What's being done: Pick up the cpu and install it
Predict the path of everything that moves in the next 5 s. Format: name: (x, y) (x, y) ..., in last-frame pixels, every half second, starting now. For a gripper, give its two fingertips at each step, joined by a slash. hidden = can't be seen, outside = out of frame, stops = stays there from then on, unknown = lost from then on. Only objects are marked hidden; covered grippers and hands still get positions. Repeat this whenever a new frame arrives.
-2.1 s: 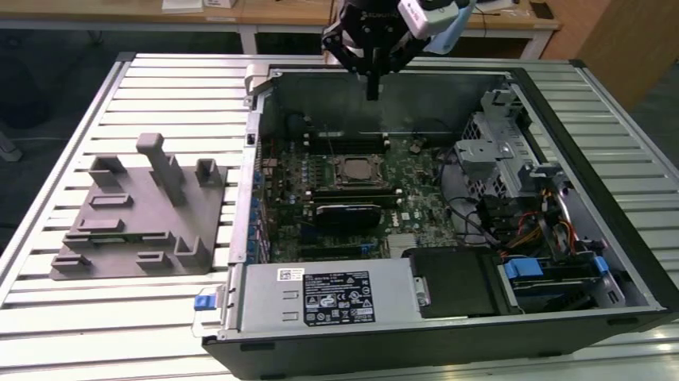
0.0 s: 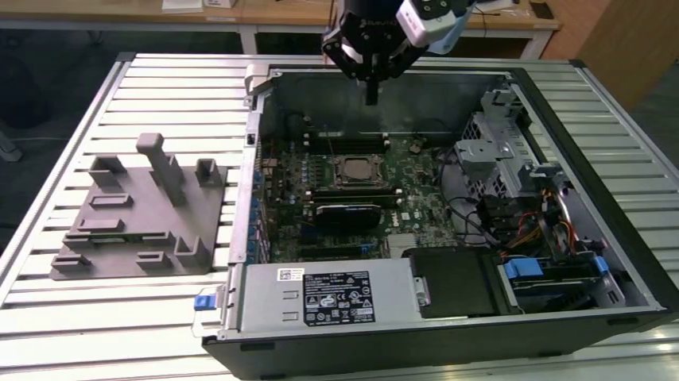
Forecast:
gripper: (368, 116)/(368, 116) (368, 118)/(368, 118) (368, 120)/(368, 120) (368, 123)/(367, 123) (367, 125)/(367, 125) (367, 126)/(367, 126) (367, 127)/(367, 127) (367, 128)/(366, 128) (367, 129)/(366, 129) stops

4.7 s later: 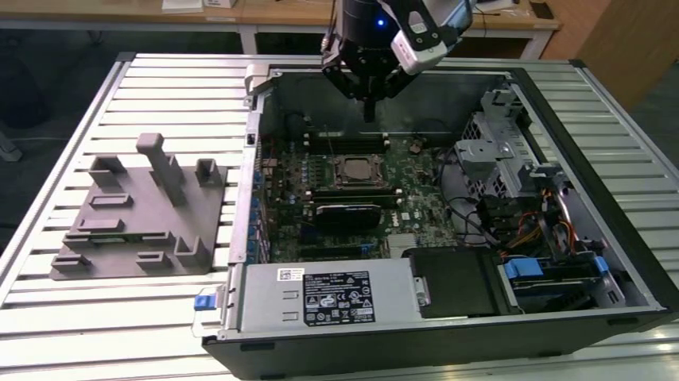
gripper: (366, 132)/(366, 132) (366, 135)/(366, 135) (365, 139)/(365, 139) (365, 141)/(365, 141) (364, 141)/(364, 141) (364, 144)/(364, 144) stops

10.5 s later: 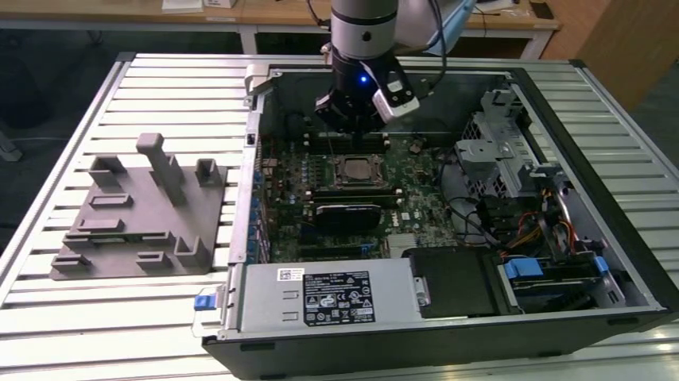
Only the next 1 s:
gripper: (357, 157)/(356, 157) (349, 158)/(349, 158) (341, 159)/(341, 159)

